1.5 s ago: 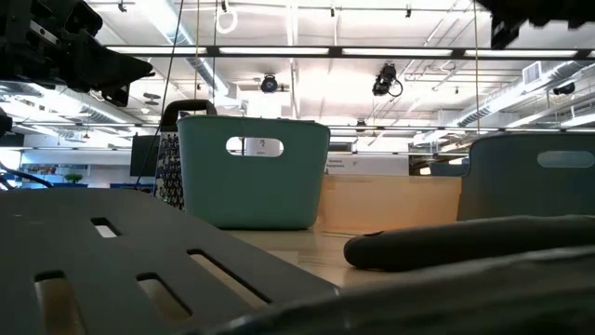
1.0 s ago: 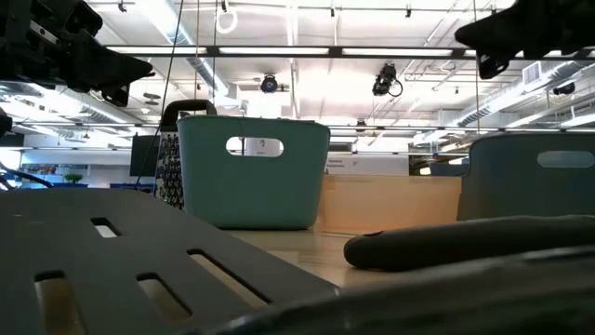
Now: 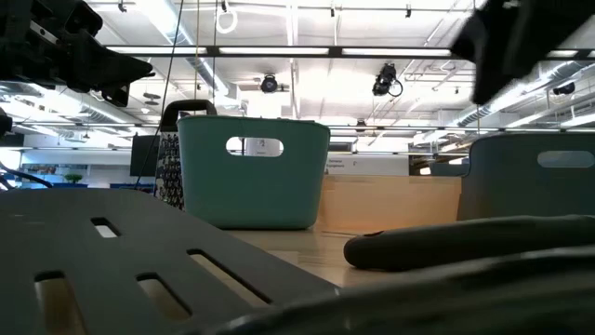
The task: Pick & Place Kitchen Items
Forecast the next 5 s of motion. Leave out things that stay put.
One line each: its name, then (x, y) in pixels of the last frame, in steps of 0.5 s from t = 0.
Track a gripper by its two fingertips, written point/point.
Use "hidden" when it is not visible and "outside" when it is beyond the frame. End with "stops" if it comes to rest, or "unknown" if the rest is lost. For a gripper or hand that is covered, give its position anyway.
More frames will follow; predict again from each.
black serving spoon: (507, 242) (507, 242) (507, 241) (497, 223) (507, 48) (547, 23) (573, 55) (571, 98) (550, 45) (535, 77) (519, 110)
robot's right gripper: (521, 78)/(485, 106) outside/(589, 191) outside outside (497, 32)/(486, 43) outside outside outside/(503, 4) outside (464, 59)/(466, 62) (452, 112)/(456, 113)

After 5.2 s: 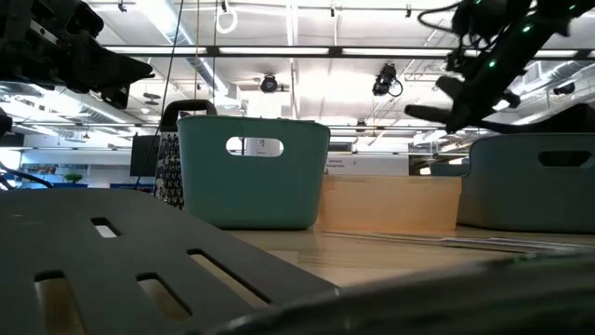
black serving spoon: (513, 123) (501, 148) (488, 172) (479, 184) stops
robot's left gripper: (150, 70)/(149, 69) (149, 70)/(149, 69) (149, 70)/(149, 69) (149, 70)/(149, 69) (149, 70)/(149, 69) (151, 71)/(150, 70) (155, 73)/(155, 73) (155, 62)/(154, 62) (164, 7)/(164, 7) (198, 31)/(197, 30) (155, 115)/(100, 99)
robot's right gripper: (444, 131)/(448, 131) (432, 156)/(435, 156) (436, 176)/(441, 175) (421, 142)/(434, 143) (435, 3)/(436, 5) (485, 2)/(485, 3) (477, 22)/(477, 23) (462, 50)/(462, 51) stops

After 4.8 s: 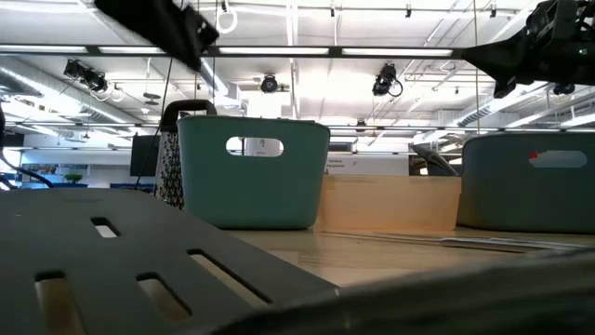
black slotted spatula: (135, 261) (141, 259) (148, 258) (152, 237) (144, 132) (125, 27) (125, 22) (149, 21) (179, 22) (208, 29) (235, 60)
robot's left gripper: (197, 68)/(179, 57) (109, 182)/(19, 177) (88, 246)/outside (56, 250)/(4, 254) (80, 157)/(37, 154) outside outside (152, 21)/(140, 11) outside (223, 27)/(221, 34) (243, 43)/(235, 52)

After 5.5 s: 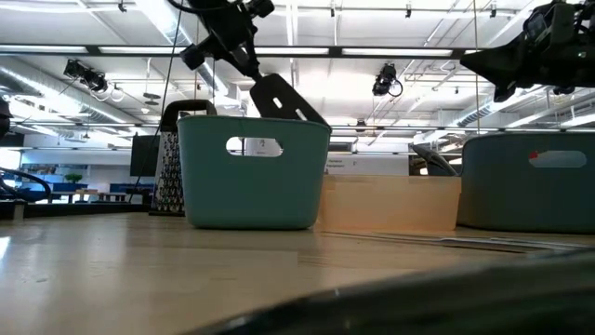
black slotted spatula: (262, 91) (243, 126) (240, 158) (226, 172) hidden hidden hidden hidden hidden hidden hidden
green plastic basket: (253, 173) (252, 173) (247, 171) (230, 169) stops
robot's left gripper: (256, 64)/(247, 71) (260, 98)/(250, 104) (265, 135)/(254, 140) (267, 145)/(253, 151) (279, 92)/(261, 104) (202, 0)/(202, 1) outside (155, 14)/(155, 14) (155, 41)/(155, 41) (163, 65)/(163, 64) (161, 83)/(161, 83)
robot's right gripper: (460, 60)/(459, 61) (458, 63)/(458, 64) (458, 64)/(458, 65) (458, 64)/(458, 65) (458, 65)/(458, 66) (458, 64)/(458, 65) (458, 63)/(458, 64) (458, 63)/(458, 64) (458, 64)/(458, 64) (459, 50)/(458, 50) (422, 49)/(422, 49)

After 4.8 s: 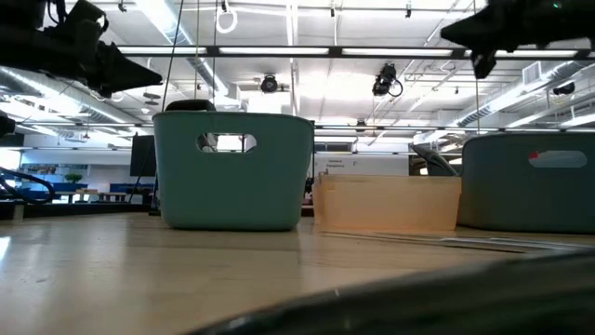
silver table knife: (437, 241) (437, 241) (437, 241) (437, 241) (437, 241) (437, 242) (431, 245) (427, 246) stops
robot's left gripper: (162, 80)/(162, 79) (162, 82)/(162, 81) (162, 74)/(162, 74) (162, 74)/(162, 74) (162, 74)/(162, 74) (162, 74)/(162, 74) (162, 74)/(162, 74) (162, 74)/(162, 74) (162, 74)/(162, 74) (154, 17)/(154, 17) (205, 39)/(204, 38)
robot's right gripper: (438, 35)/(438, 36) (430, 44)/(429, 46) (464, 79)/(455, 91) (446, 140)/(435, 152) (470, 219)/(459, 220) (477, 254)/(465, 248) (486, 268)/(479, 265) (472, 258)/(468, 256) (466, 246)/(465, 246) (470, 246)/(465, 245) (463, 243)/(459, 241)

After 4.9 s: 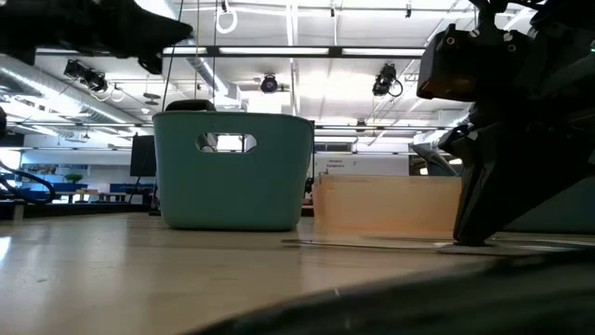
silver table knife: (427, 247) (427, 251) (428, 252) (428, 252) (426, 251) (416, 251) (394, 252) (372, 253) (357, 253) (351, 253) (351, 253)
robot's left gripper: (191, 30)/(191, 29) (243, 25)/(243, 25) (241, 113)/(241, 113) (251, 89)/(250, 89) (266, 88)/(266, 88) (259, 113)/(258, 113) (214, 186)/(214, 186) (200, 227)/(199, 227) (196, 269)/(195, 270) (173, 288)/(173, 288) (177, 289)/(177, 289)
robot's right gripper: (463, 243)/(460, 242) (486, 248)/(480, 246) (430, 203)/(425, 202) (502, 189)/(481, 191) (518, 263)/(489, 252) (465, 267)/(457, 263) (423, 294)/(414, 287) (422, 294)/(413, 287) (422, 294)/(412, 287) (440, 226)/(417, 222) (479, 254)/(446, 248)

